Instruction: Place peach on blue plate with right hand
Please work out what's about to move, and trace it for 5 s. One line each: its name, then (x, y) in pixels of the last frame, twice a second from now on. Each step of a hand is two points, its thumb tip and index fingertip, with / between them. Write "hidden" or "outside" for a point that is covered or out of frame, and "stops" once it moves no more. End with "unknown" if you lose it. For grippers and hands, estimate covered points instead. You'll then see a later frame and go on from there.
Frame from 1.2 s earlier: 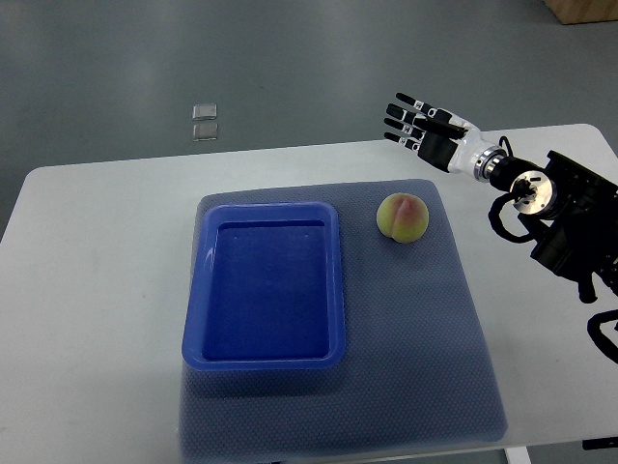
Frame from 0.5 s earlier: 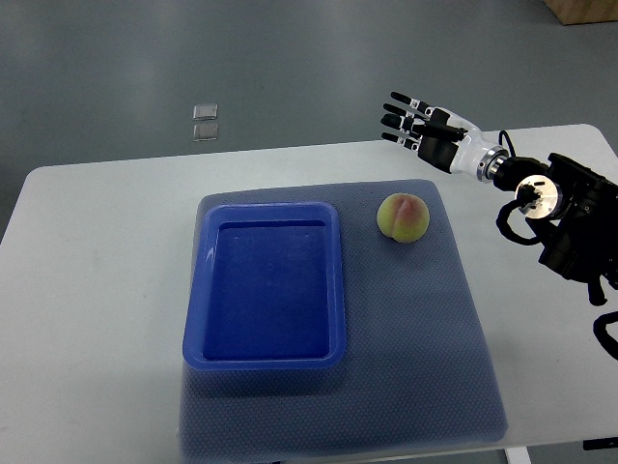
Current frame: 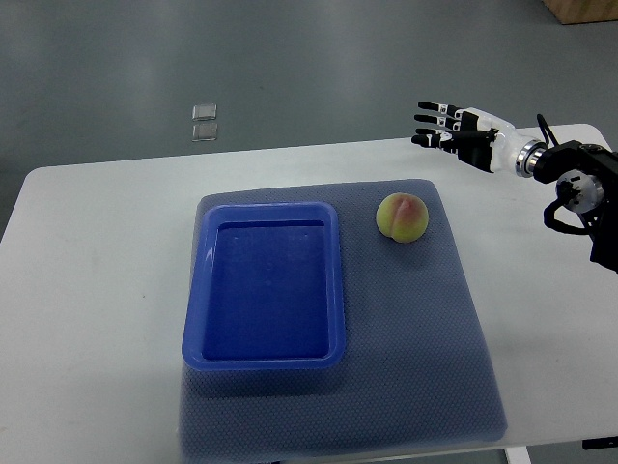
yellow-red peach: (403, 218) (403, 218) (403, 218) (403, 217) (402, 214) (401, 211) (375, 187) (289, 227) (260, 262) (267, 269) (268, 269)
black and white robot hand: (442, 143)/(419, 104) (387, 196)/(357, 139) (407, 246)/(366, 193) (407, 239)/(374, 195) (406, 235)/(376, 194) (405, 231)/(377, 192) (380, 209)/(350, 170) (300, 250)/(258, 215) (275, 286)/(229, 254) (290, 283)/(239, 239) (326, 235)/(281, 187)

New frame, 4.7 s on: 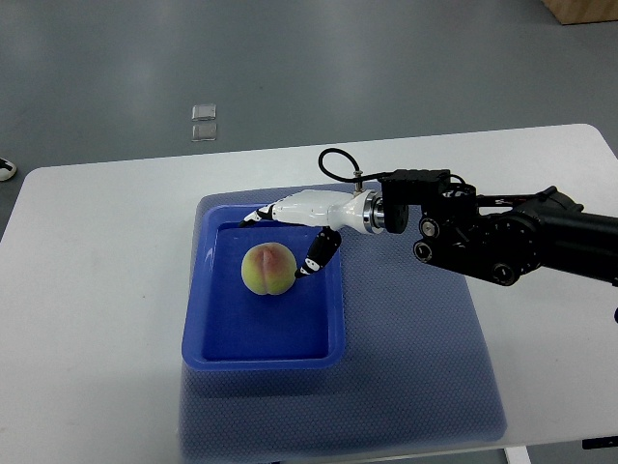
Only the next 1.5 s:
black and white robot hand: (296, 276)/(240, 224) (345, 210)/(306, 163) (390, 170)/(364, 129) (413, 170)/(392, 132)

